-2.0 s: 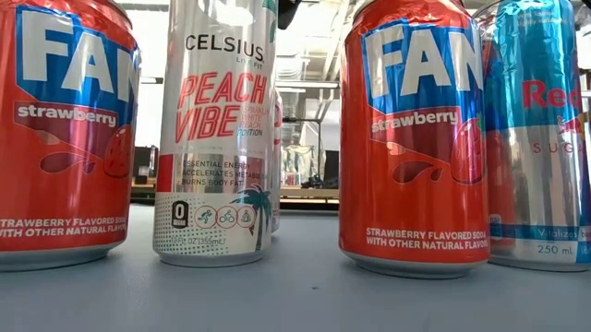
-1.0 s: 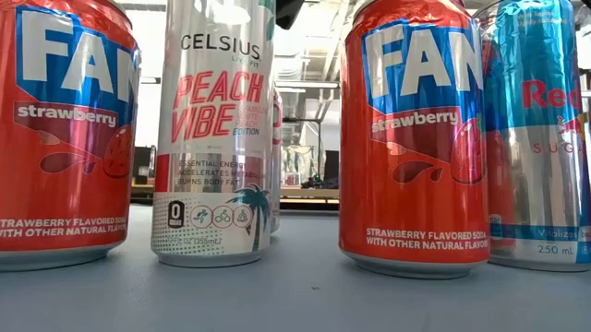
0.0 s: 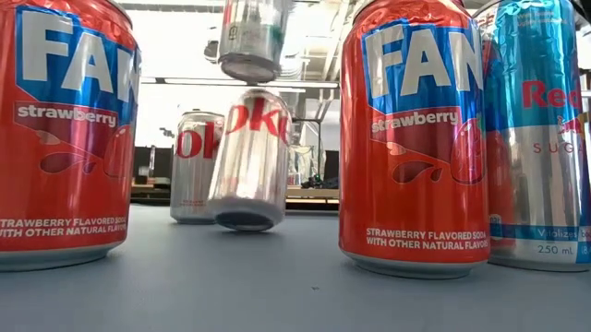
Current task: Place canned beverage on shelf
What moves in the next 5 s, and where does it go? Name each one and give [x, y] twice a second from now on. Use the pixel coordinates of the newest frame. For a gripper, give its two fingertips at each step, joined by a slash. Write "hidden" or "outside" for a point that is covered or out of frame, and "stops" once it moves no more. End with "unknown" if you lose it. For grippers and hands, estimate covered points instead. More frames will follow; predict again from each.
white Celsius Peach Vibe can: [254, 14] [253, 33] [255, 74] [253, 125] [251, 132] [250, 137] [249, 137] [247, 143] stops
silver Diet Coke can: [251, 160] [269, 186] [279, 195] [284, 195] stops
robot's right gripper: outside outside [253, 40]/[258, 49] [250, 91]/[256, 98] [248, 100]/[253, 107] [249, 100]/[254, 107] [247, 98]/[253, 106] [244, 103]/[250, 111] [243, 110]/[251, 118] [239, 102]/[247, 111] [290, 41]/[294, 50]

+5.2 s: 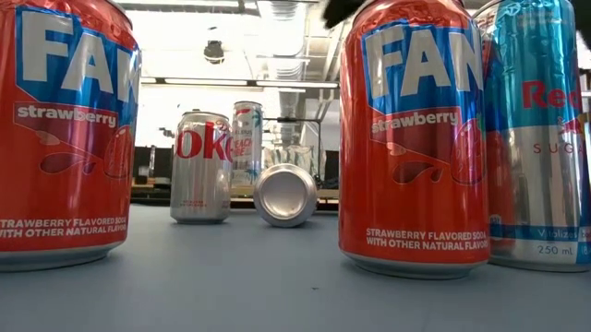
robot's left gripper: outside outside outside [172, 7]/outside [170, 3]/outside [171, 2]/outside [171, 2]/outside [171, 3]/outside [171, 3]/outside [171, 3]/outside [171, 10]/outside
robot's right gripper: [330, 17]/[331, 22] [383, 16]/[383, 17] [335, 16]/[335, 16] [264, 99]/[264, 99] [255, 128]/[255, 128] [254, 142]/[254, 142] [256, 142]/[256, 142] [250, 138]/[250, 138] [248, 136]/[248, 136] [249, 133]/[249, 133] [238, 125]/[238, 125]

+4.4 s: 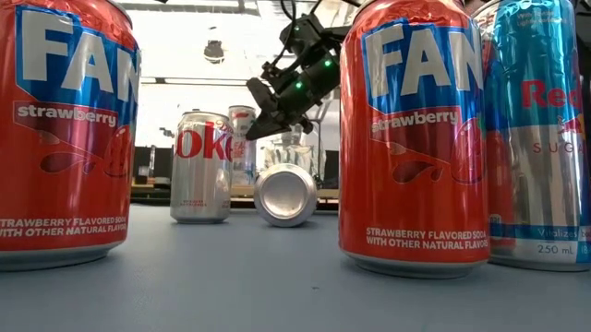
robot's right gripper: [250, 135]/[250, 135] [239, 127]/[239, 127] [232, 137]/[232, 137] [235, 134]/[235, 134] [234, 132]/[234, 132] [237, 139]/[237, 139] [241, 139]/[241, 139] [238, 137]/[238, 137] [240, 136]/[240, 136] [256, 149]/[256, 149] [253, 143]/[253, 143]

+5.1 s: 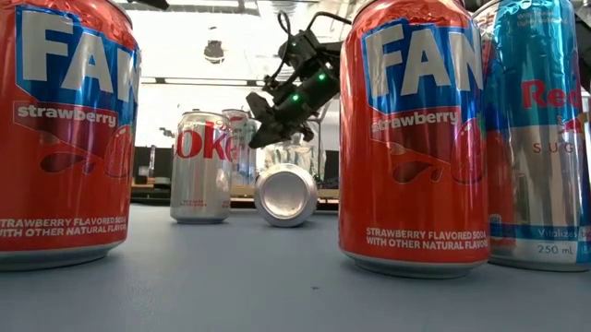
robot's left gripper: [171, 10]/outside [171, 10]/outside [171, 10]/outside [171, 10]/outside [171, 10]/outside [171, 10]/outside [170, 10]/outside [172, 26]/outside [162, 15]/outside [160, 16]/outside [158, 19]/outside
robot's right gripper: [254, 144]/[254, 144] [264, 138]/[264, 138] [267, 136]/[267, 136] [259, 137]/[259, 137] [260, 138]/[260, 138] [256, 132]/[256, 132] [292, 112]/[292, 112] [321, 32]/[322, 36] [285, 131]/[294, 137] [290, 164]/[299, 171] [292, 175]/[298, 180]

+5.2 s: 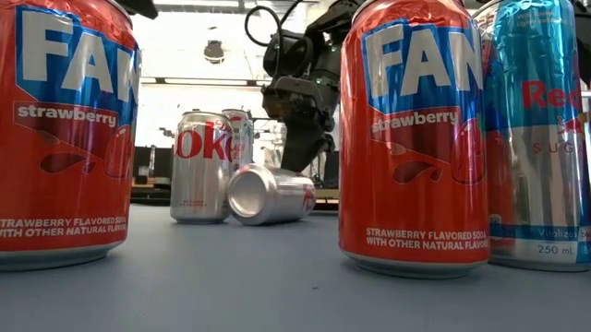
silver Diet Coke can: [272, 195] [280, 195] [287, 195] [283, 195] [280, 195] [282, 195] [293, 173] [268, 174] [248, 178] stops
robot's left gripper: [160, 19]/outside [160, 20]/outside [164, 21]/outside [165, 22]/outside [166, 24]/outside [166, 24]/outside [166, 24]/outside [167, 23]/outside [169, 21]/outside [180, 54]/[179, 32] [182, 81]/[189, 44]
robot's right gripper: [294, 174]/[297, 178] [295, 126]/[291, 129] [312, 135]/[289, 138] [313, 168]/[284, 164] [305, 192]/[280, 184] [308, 191]/[294, 184] [318, 162]/[300, 150] [310, 130]/[288, 118] [317, 124]/[304, 113] [304, 40]/[313, 28] [260, 88]/[279, 92]

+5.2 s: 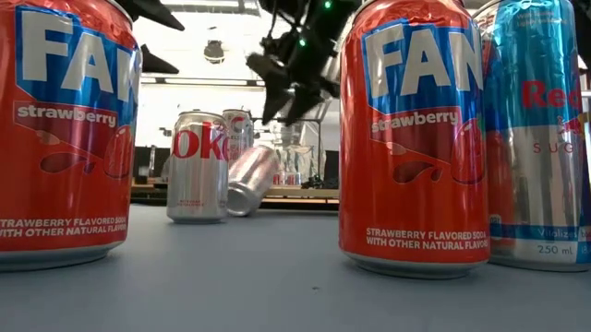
silver Diet Coke can: [251, 181] [331, 195] hidden hidden hidden hidden hidden hidden hidden hidden hidden
robot's left gripper: [183, 70]/[189, 31] [183, 66]/[185, 28] [184, 62]/[183, 22] [185, 57]/[180, 14] [188, 53]/[181, 13] [189, 41]/outside [188, 43]/outside [187, 46]/[172, 4] [187, 46]/[172, 4] [187, 48]/[174, 8] [188, 50]/[175, 11]
robot's right gripper: [267, 126]/[286, 129] [285, 149]/[306, 149] [385, 112]/[410, 109] [384, 122]/[419, 130] [380, 145]/[422, 151] [376, 185]/[427, 187] [382, 197]/[424, 198] [384, 183]/[415, 186] [386, 174]/[412, 177] [363, 180]/[408, 187] [372, 223]/[416, 224]

